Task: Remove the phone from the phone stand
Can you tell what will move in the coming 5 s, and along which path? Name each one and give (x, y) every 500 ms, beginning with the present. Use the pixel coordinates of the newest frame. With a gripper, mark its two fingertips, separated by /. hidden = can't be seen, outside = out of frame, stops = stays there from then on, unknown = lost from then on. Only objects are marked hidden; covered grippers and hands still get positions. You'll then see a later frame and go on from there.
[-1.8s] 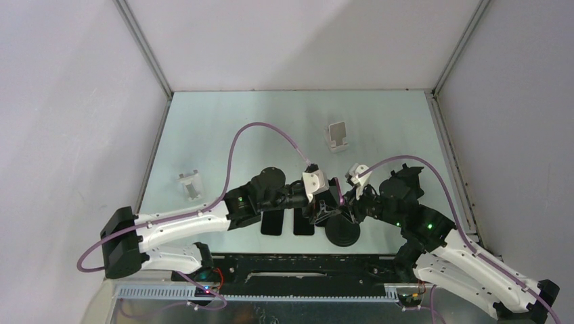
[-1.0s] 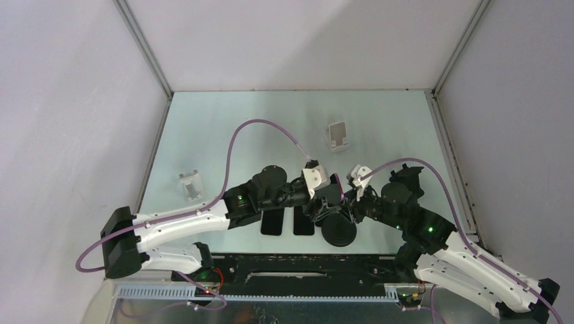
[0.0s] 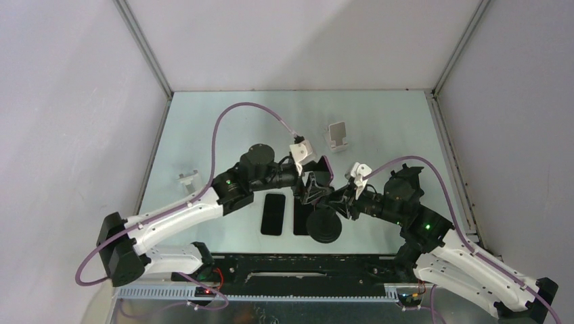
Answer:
phone with purple edge: (320, 171) (290, 150) (257, 176) (244, 187) (239, 192) (237, 195) (238, 198) (241, 209) (244, 210) (251, 210) (259, 210)
black round-base phone stand: (324, 217) (322, 213) (369, 158) (396, 134) (409, 132) stops
robot's left gripper: (322, 169)/(331, 188) (289, 145)/(305, 159) (247, 168)/(267, 172) (235, 182)/(256, 182) (230, 187)/(250, 186) (226, 190)/(246, 188) (228, 192)/(248, 190) (234, 204)/(253, 202) (237, 206)/(256, 204) (252, 205)/(271, 206) (254, 205)/(273, 205)
robot's right gripper: (324, 201)/(327, 195) (325, 200)/(327, 195) (375, 136)/(380, 135) (411, 114)/(412, 114) (420, 111)/(420, 111) (409, 108)/(429, 114) (416, 96)/(444, 106) (390, 94)/(420, 98) (386, 102)/(417, 105) (386, 106)/(417, 109) (388, 106)/(419, 110)

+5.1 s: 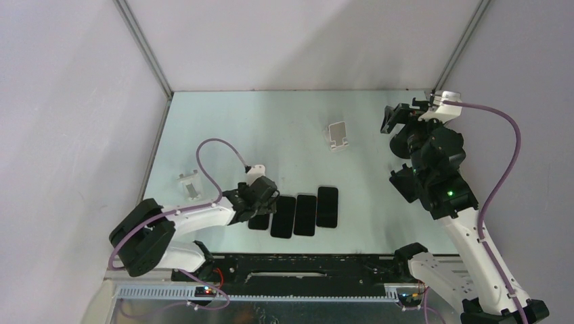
robot's left gripper: (254, 205)/(272, 204) (253, 205)/(272, 205) (253, 205)/(272, 204) (251, 205)/(271, 204) (249, 206)/(271, 204) (240, 205)/(264, 204) (242, 193)/(269, 192) (237, 181)/(264, 181) (218, 177)/(246, 174) (199, 175)/(227, 170) (194, 173)/(222, 168)
robot's right gripper: (388, 106)/(418, 110) (387, 108)/(417, 112) (386, 109)/(416, 113) (385, 110)/(414, 114) (385, 110)/(414, 114) (385, 111)/(415, 114) (366, 130)/(397, 128) (351, 167)/(379, 163) (352, 176)/(380, 173) (365, 178)/(393, 176) (378, 169)/(406, 171)

